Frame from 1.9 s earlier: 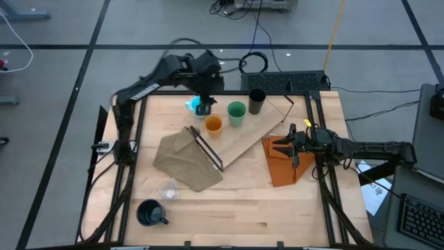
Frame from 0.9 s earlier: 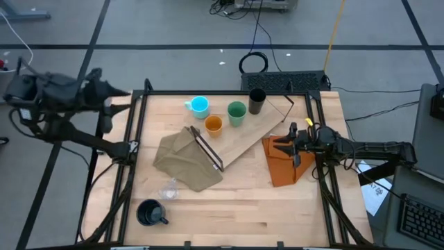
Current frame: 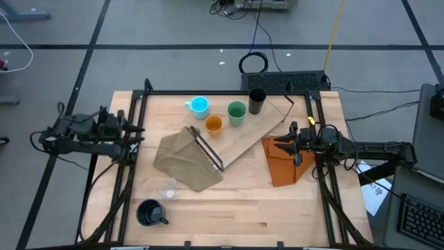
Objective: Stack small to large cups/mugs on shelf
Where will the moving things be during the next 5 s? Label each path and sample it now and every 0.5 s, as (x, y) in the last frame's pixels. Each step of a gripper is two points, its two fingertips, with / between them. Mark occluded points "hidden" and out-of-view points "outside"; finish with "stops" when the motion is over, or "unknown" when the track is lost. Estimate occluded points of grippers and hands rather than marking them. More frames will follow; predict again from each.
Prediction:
robot's left gripper: (146, 129)/(146, 137) (155, 134)/(155, 142) (171, 146)/(169, 153) (170, 143)/(168, 151) (166, 142)/(163, 150) (155, 163)/(154, 170) (146, 185)/(147, 193) (148, 199)/(150, 207) (145, 197)/(147, 205) (148, 195)/(150, 203) (149, 193)/(151, 202)

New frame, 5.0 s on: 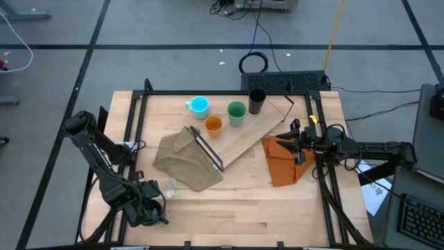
dark blue mug: (151, 212) (151, 212) (151, 212) (149, 215) (147, 216) (153, 211) (167, 201) (183, 181) (193, 170) (197, 163) (200, 161)
robot's left gripper: (149, 193)/(151, 202) (151, 196)/(152, 204) (149, 198)/(150, 205) (149, 202)/(149, 203) (148, 204)/(148, 205) (151, 200)/(151, 201) (165, 187)/(165, 188) (182, 166)/(182, 167) (196, 154)/(195, 154) (197, 146)/(196, 147) (201, 146)/(201, 147)
robot's right gripper: (276, 141)/(276, 137) (277, 141)/(276, 137) (277, 141)/(276, 137) (276, 141)/(276, 137) (276, 141)/(276, 137) (276, 141)/(276, 137) (277, 142)/(276, 137) (278, 147)/(277, 142) (263, 157)/(261, 152) (247, 165)/(243, 154) (234, 171)/(229, 161)

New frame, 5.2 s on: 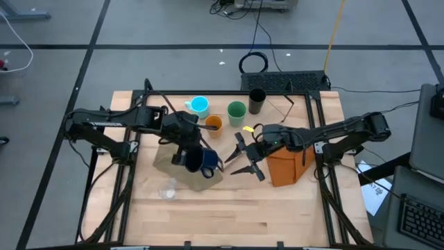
dark blue mug: (202, 162) (204, 162) (207, 161) (212, 161) (214, 160) (214, 160) (212, 160) (211, 157) stops
robot's left gripper: (202, 146)/(201, 147) (203, 147)/(203, 148) (207, 146)/(207, 147) (214, 145)/(213, 146) (214, 144)/(214, 145) stops
robot's right gripper: (231, 173)/(225, 163) (226, 178)/(220, 168) (224, 180)/(218, 170) (225, 181)/(219, 171) (226, 186)/(220, 175) (225, 183)/(219, 173) (222, 185)/(216, 175) (222, 185)/(216, 175) (220, 180)/(215, 172) (215, 181)/(211, 173) (215, 180)/(211, 172)

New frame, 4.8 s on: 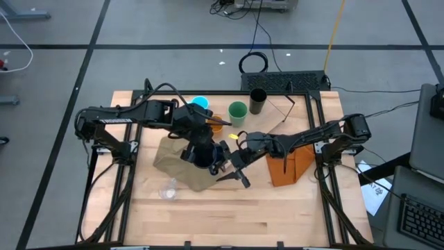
dark blue mug: (208, 157) (207, 157) (207, 157) (207, 157) (207, 156) (206, 155) (205, 153) (206, 154) (206, 154) (206, 152) (213, 141)
robot's left gripper: (215, 141)/(215, 142) (215, 141)/(215, 141) (215, 140)/(215, 141) (216, 140)/(215, 141) (216, 140)/(216, 141) (219, 136)/(218, 139) (218, 136)/(218, 139) (218, 134)/(217, 138) (216, 133)/(214, 137) (211, 128)/(210, 132) (193, 117)/(193, 121)
robot's right gripper: (215, 180)/(211, 172) (214, 180)/(210, 172) (214, 181)/(210, 173) (213, 178)/(211, 174) (211, 176)/(211, 175) (210, 173)/(210, 173) (211, 173)/(211, 173) (211, 173)/(211, 173) (211, 173)/(211, 173) (210, 172)/(210, 172) (216, 164)/(216, 164)

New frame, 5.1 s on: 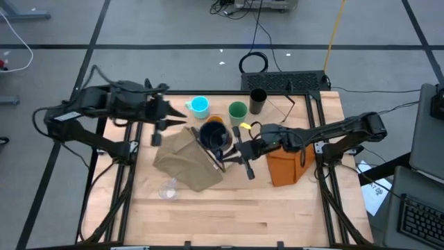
dark blue mug: (216, 138) (240, 113) (267, 108) (271, 112) (273, 117) (275, 118) (273, 119) stops
robot's left gripper: (186, 116)/(185, 121) (154, 128)/(154, 133) (145, 140)/(144, 145) (145, 140)/(144, 144) (146, 138)/(144, 143) stops
robot's right gripper: (219, 161)/(219, 161) (237, 138)/(237, 138) (260, 129)/(260, 129) (260, 130)/(260, 130) (263, 132)/(263, 132) (264, 130)/(264, 130) (262, 132)/(262, 132) (259, 132)/(259, 132) stops

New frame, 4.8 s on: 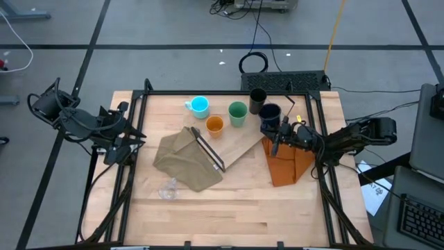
robot's right gripper: (260, 129)/(260, 129) (259, 130)/(259, 130) (259, 130)/(260, 129) (259, 131)/(260, 129) (258, 132)/(260, 128) (257, 135)/(260, 128) (258, 137)/(261, 129) (262, 136)/(264, 128) stops

